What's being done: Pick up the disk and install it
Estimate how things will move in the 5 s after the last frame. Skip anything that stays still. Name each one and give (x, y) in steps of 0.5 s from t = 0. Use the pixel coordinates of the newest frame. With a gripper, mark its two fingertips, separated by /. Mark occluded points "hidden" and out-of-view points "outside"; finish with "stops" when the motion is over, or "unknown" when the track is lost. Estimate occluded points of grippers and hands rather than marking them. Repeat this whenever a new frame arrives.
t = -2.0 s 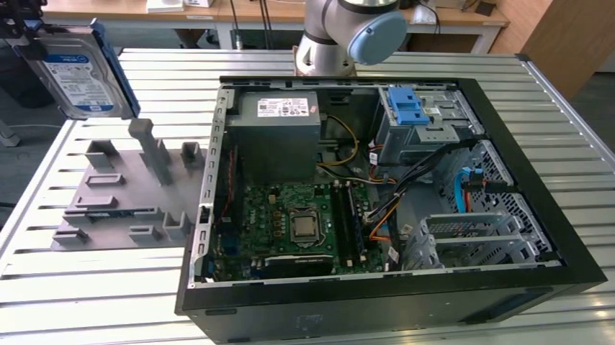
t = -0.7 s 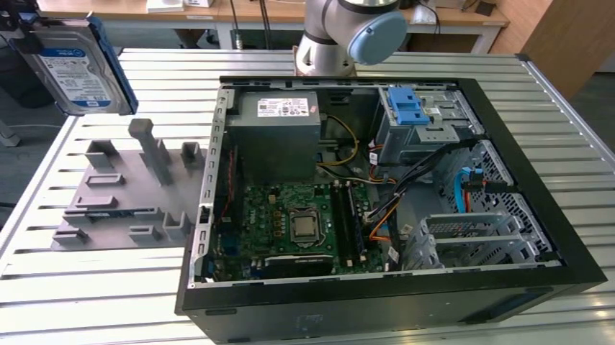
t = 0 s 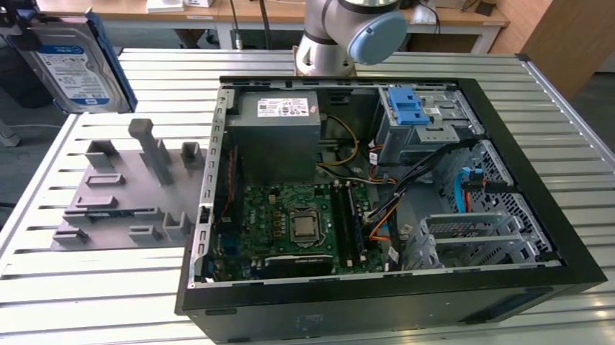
hard disk in blue caddy: (78, 64) (77, 62) (76, 60) (75, 58) (74, 56) (71, 52) (69, 48) (66, 44) (63, 39) (62, 36) (59, 32)
gripper: (43, 42)/(34, 54) (42, 40)/(32, 52) (40, 38)/(31, 50) (39, 36)/(30, 48) (37, 34)/(28, 45) (34, 29)/(25, 41) (31, 23)/(21, 35) (27, 18)/(17, 29) (24, 13)/(13, 24) (21, 9)/(10, 20) (18, 4)/(7, 15)

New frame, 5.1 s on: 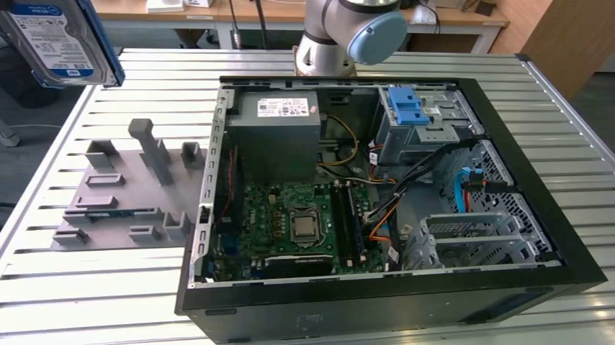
hard disk in blue caddy: (59, 32) (58, 31) (58, 30) (58, 28) (57, 27) (57, 26) (55, 23) (53, 20) (52, 17) stops
gripper: (18, 3)/(7, 14) (16, 0)/(5, 11) outside/(4, 11) outside/(5, 11) outside/(5, 11) outside/(4, 9) outside/(1, 5) outside outside outside outside

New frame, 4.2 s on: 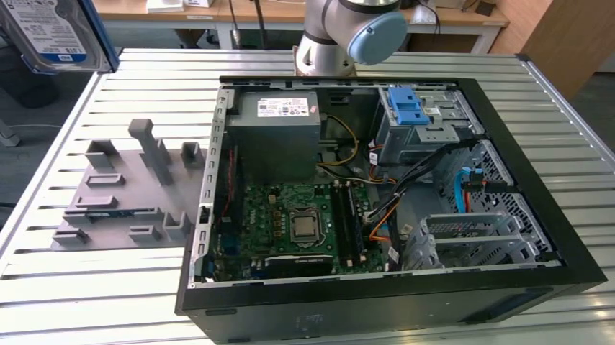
hard disk in blue caddy: (51, 15) (51, 14) (51, 13) (51, 12) (50, 11) (48, 8) (46, 6) stops

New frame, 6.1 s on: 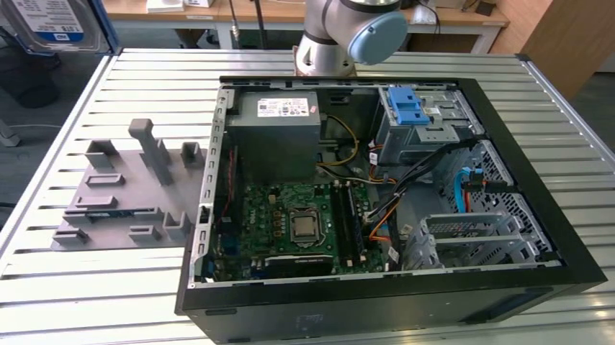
hard disk in blue caddy: (49, 3) (51, 3) (52, 3) (54, 3) (56, 3) (58, 3) (60, 3) (63, 3) (65, 3) stops

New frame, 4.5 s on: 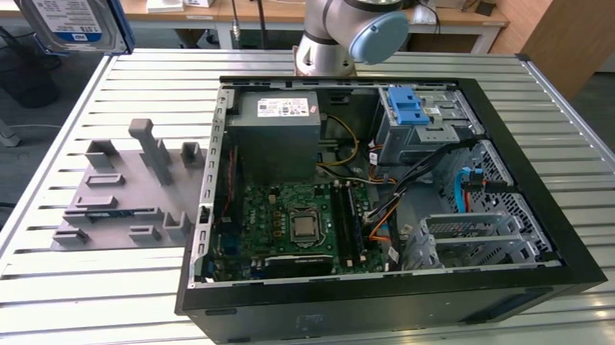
hard disk in blue caddy: (67, 3) (68, 3) (70, 3) (72, 3) (74, 3) (77, 3) (80, 3) (82, 3) (85, 3) (88, 3) (91, 3)

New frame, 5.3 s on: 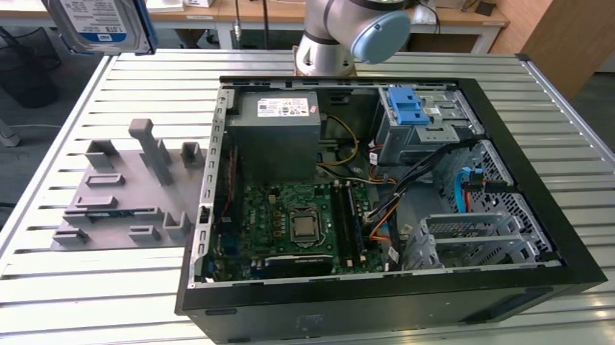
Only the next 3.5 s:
hard disk in blue caddy: (92, 3) (95, 3) (95, 4) (94, 7) (96, 8) (99, 8) (101, 9) (104, 9)

